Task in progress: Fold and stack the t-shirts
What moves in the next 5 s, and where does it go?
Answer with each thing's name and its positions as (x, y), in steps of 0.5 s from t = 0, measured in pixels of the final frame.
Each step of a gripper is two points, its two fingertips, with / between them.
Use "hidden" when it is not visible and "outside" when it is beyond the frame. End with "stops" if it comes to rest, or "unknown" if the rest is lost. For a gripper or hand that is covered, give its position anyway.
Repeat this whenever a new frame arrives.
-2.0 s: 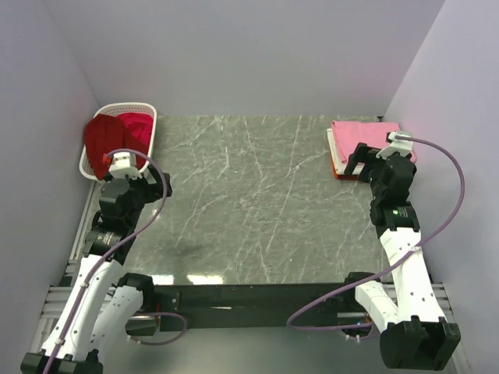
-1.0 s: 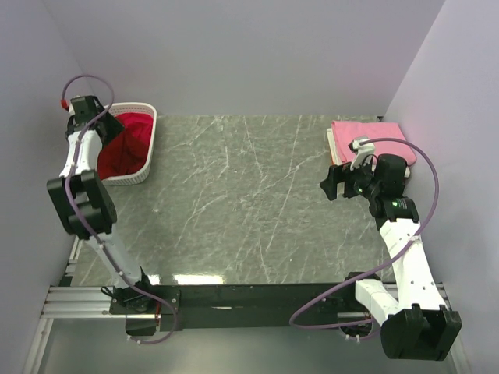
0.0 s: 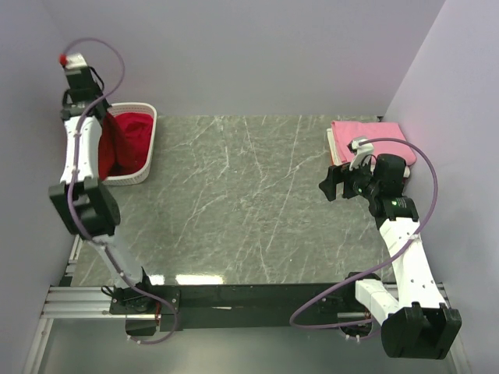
dark red t-shirt: (108, 142) (162, 100) (238, 174) (242, 198) (242, 199) (242, 199) (242, 199) (246, 188) (258, 157) (252, 138) (244, 119)
robot's left gripper: (98, 105)/(98, 105) (139, 46)/(139, 46) (216, 112)/(216, 112) (188, 150)/(205, 147) (233, 215)/(244, 220) (243, 217)/(255, 221) (238, 219)/(239, 219) (232, 212)/(232, 212) (190, 123)/(190, 123) (145, 97)/(145, 97) (156, 92)/(156, 92)
robot's right gripper: (320, 184)/(343, 176) (320, 184)/(343, 176) (323, 183)/(346, 175) (308, 212)/(320, 194) (282, 228)/(287, 213) (270, 225)/(278, 216) (264, 223)/(274, 215) (269, 219)/(269, 219) (301, 101)/(301, 101) (357, 82)/(357, 82) (339, 72)/(339, 72)

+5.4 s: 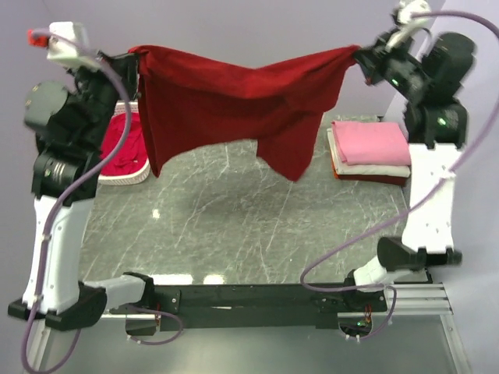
dark red t-shirt: (238, 105) (268, 192) (267, 221) (267, 221) (267, 221) (266, 222) (264, 223) stops
robot's left gripper: (135, 53)/(135, 53) (185, 189)/(190, 198) (192, 195)/(204, 212) (196, 198)/(210, 194) (205, 222)/(214, 218) (202, 248)/(211, 240) (180, 206)/(200, 196) (166, 185)/(190, 181) (161, 190)/(185, 189) (159, 185)/(182, 184) (160, 186)/(183, 185)
robot's right gripper: (356, 50)/(356, 50) (362, 181)/(362, 181) (337, 203)/(347, 186) (301, 159)/(304, 158) (298, 170)/(299, 169) (297, 166)/(298, 165) (293, 164)/(295, 163) (315, 184)/(316, 184) (303, 139)/(316, 136) (297, 148)/(310, 145) (298, 149)/(300, 148)

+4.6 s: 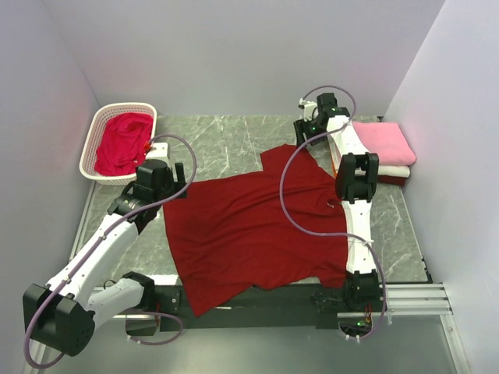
robot's left gripper: (159, 185)/(183, 184) (160, 186)/(183, 185) (161, 186)/(184, 185) (162, 186)/(185, 185) (162, 186)/(185, 185) (163, 186)/(186, 185) (163, 186)/(186, 186) (163, 186)/(186, 186) (148, 192)/(166, 187) (157, 203)/(170, 199) (166, 198)/(167, 198)
robot's right gripper: (297, 149)/(309, 145) (299, 148)/(299, 148) (298, 140)/(298, 140) (281, 193)/(284, 189) (272, 185)/(275, 180) (274, 192)/(278, 187) (278, 187)/(278, 187) (302, 122)/(318, 112) (281, 176)/(289, 167) (258, 213)/(261, 205) (258, 210)/(262, 201)

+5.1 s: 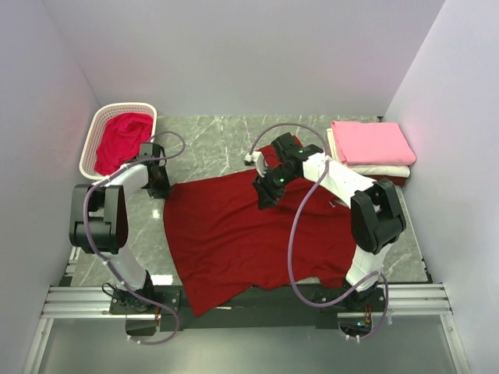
robot's left gripper: (168, 197)/(168, 197) (209, 206)/(223, 209) (215, 201)/(227, 205) (227, 202)/(237, 206) (226, 203)/(230, 204) (205, 188)/(205, 188) (160, 146)/(179, 145) (158, 174)/(182, 171) (160, 183)/(182, 179) stops
robot's right gripper: (259, 208)/(263, 200) (271, 198)/(276, 190) (273, 198)/(277, 191) (273, 199)/(277, 192) (274, 200)/(279, 193) (274, 201)/(279, 194) (276, 200)/(281, 193) (291, 178)/(298, 169) (291, 139)/(302, 137) (291, 135)/(300, 132) (289, 140)/(298, 136)

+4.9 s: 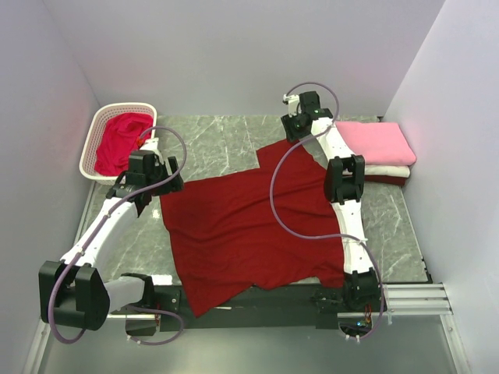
robot's right gripper: (288, 140)/(297, 136) (290, 140)/(299, 136) (301, 135)/(309, 135) (294, 133)/(301, 135) (298, 128)/(304, 132) (296, 135)/(303, 140) (295, 139)/(301, 143) (297, 146)/(298, 147) (302, 157)/(302, 157) (305, 149)/(309, 151) (304, 145)/(309, 148)

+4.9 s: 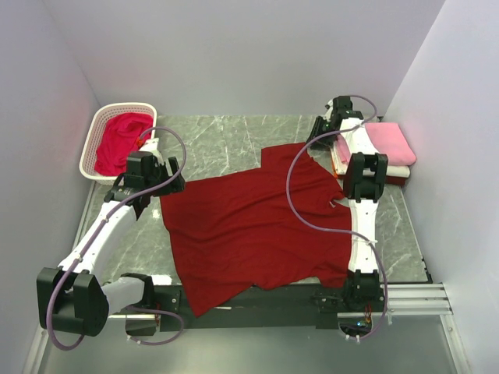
dark red t-shirt: (263, 224) (263, 224) (263, 224) (263, 224) (263, 224) (263, 223) (264, 220) (264, 220) (264, 220) (259, 206) (246, 150)
robot's left gripper: (163, 185)/(184, 181) (163, 185)/(184, 181) (163, 185)/(184, 181) (163, 185)/(184, 181) (163, 185)/(184, 181) (164, 184)/(185, 181) (162, 180)/(176, 176) (165, 181)/(172, 179) (169, 179)/(171, 178) (167, 138)/(167, 138) (138, 97)/(138, 97)
robot's right gripper: (305, 146)/(310, 148) (301, 143)/(306, 146) (303, 145)/(303, 145) (296, 148)/(298, 149) (299, 149)/(299, 149) (310, 127)/(310, 127) (311, 118)/(311, 118) (309, 126)/(309, 126) (308, 129)/(308, 129) (317, 106)/(317, 106) (357, 56)/(357, 56)

